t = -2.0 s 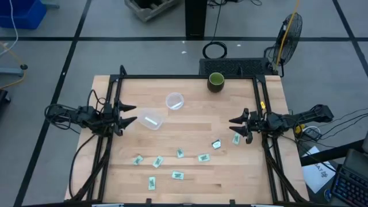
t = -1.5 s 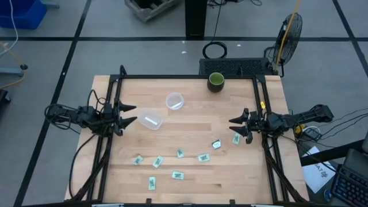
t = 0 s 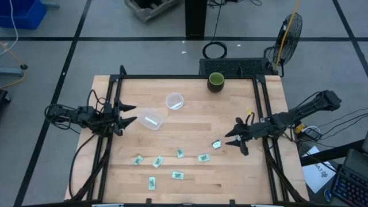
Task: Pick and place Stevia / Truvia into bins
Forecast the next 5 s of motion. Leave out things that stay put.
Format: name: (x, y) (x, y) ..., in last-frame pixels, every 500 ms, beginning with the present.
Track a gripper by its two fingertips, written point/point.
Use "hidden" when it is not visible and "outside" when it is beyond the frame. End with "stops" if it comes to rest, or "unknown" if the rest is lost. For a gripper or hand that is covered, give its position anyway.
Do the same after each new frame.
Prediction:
green sweetener packet: (236, 139) hidden hidden hidden (218, 135) (204, 128) hidden hidden (174, 105) stops
robot's right gripper: (226, 143)/(226, 136) (235, 142)/(236, 135) (236, 143)/(237, 136) (234, 142)/(235, 139) (222, 141)/(222, 140) (203, 130)/(204, 129) (182, 109)/(182, 107) (174, 103)/(175, 101) (186, 116)/(187, 110) (208, 139)/(209, 134) (212, 147)/(213, 141)

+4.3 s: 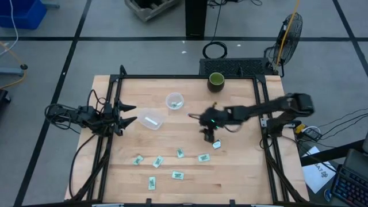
robot's left gripper: (136, 107)/(137, 117) (136, 107)/(137, 117) (136, 107)/(137, 117) (136, 104)/(137, 114) (133, 102)/(131, 108) (156, 129)/(154, 137) (139, 150)/(145, 158) (131, 160)/(137, 169) (129, 160)/(135, 169) (135, 158)/(140, 167) (135, 159)/(139, 167)
robot's right gripper: (200, 131)/(201, 126) (214, 145)/(214, 139) (210, 151)/(210, 145) (207, 154)/(206, 148) (204, 151)/(203, 144) (204, 152)/(203, 145) (205, 153)/(204, 147) stops

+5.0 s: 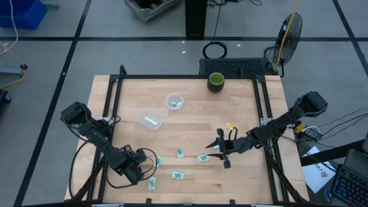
dark-edged sweetener packet: (216, 144) (216, 144) (216, 144) (216, 144) (216, 144) (216, 144) (216, 144) (216, 144) (216, 144) (212, 141) (200, 136)
robot's left gripper: (135, 159)/(139, 167) (138, 159)/(139, 162) (144, 153)/(145, 154) (151, 126)/(151, 127) (148, 114)/(149, 115) (152, 118)/(157, 122) (180, 134)/(182, 140) (179, 136)/(182, 144) stops
robot's right gripper: (207, 155)/(206, 148) (207, 155)/(206, 148) (208, 153)/(207, 147) (208, 153)/(207, 147) (208, 153)/(207, 147) (209, 153)/(208, 147) (213, 146)/(214, 140) (215, 149)/(216, 143) (216, 145)/(216, 141) (211, 144)/(211, 143) (198, 140)/(198, 139)

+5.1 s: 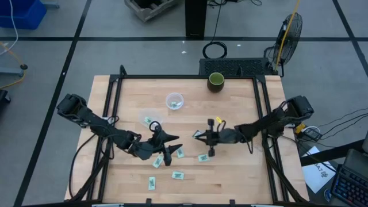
dark-edged sweetener packet: (197, 135) (185, 114) (178, 102) stops
robot's left gripper: (180, 138)/(183, 145) (172, 140)/(175, 149) (168, 143)/(171, 152) (168, 143)/(171, 152) (170, 144)/(173, 153) (176, 140)/(179, 147) (178, 142)/(181, 148) (179, 143)/(182, 149) (176, 139)/(179, 146) (178, 140)/(181, 147) (177, 142)/(180, 149)
robot's right gripper: (194, 137)/(195, 137) (183, 116)/(183, 116) (174, 101)/(174, 101) (173, 102)/(175, 98) (186, 124)/(185, 119) (205, 139)/(203, 131) (210, 141)/(208, 133) stops

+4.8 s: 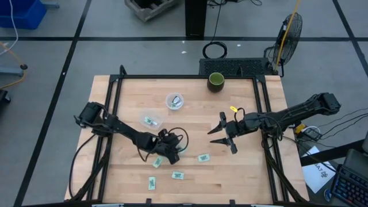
green sweetener packet: (180, 149) (179, 148) (177, 146) hidden hidden hidden (155, 122) stops
green sweetener packet: (204, 158) (204, 158) (204, 158) (204, 158) (204, 158) (204, 158) (204, 158) (204, 158) (203, 157) (201, 153) (191, 132)
robot's left gripper: (178, 142)/(181, 148) (177, 142)/(180, 148) (180, 144)/(180, 144) (167, 133)/(167, 133) (150, 118)/(151, 119) (148, 115)/(153, 118) (169, 125)/(175, 131) (179, 135)/(183, 142) stops
robot's right gripper: (210, 141)/(208, 134) (210, 141)/(208, 134) (210, 141)/(208, 134) (210, 141)/(208, 134) (210, 141)/(208, 134) (210, 141)/(208, 134) (208, 152)/(206, 146) (207, 161)/(205, 154) (206, 161)/(205, 153) (204, 157)/(203, 153) (193, 140)/(193, 137)

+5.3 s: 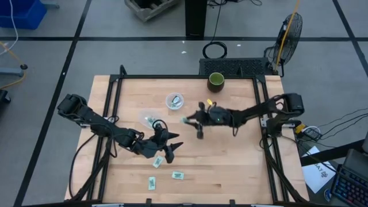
green sweetener packet: (185, 120) (175, 102) stops
robot's left gripper: (180, 135)/(183, 142) (181, 144)/(183, 154) (180, 148)/(181, 158) (179, 149)/(180, 159) (180, 152)/(182, 161) (175, 167)/(176, 176) (177, 171)/(177, 182) (178, 170)/(178, 178) (179, 171)/(179, 174) (177, 157)/(177, 157) (156, 123)/(156, 124)
robot's right gripper: (185, 122)/(185, 119) (175, 104)/(176, 101) (175, 98)/(177, 94) (180, 125)/(179, 117) (197, 147)/(194, 139) (207, 143)/(206, 135) stops

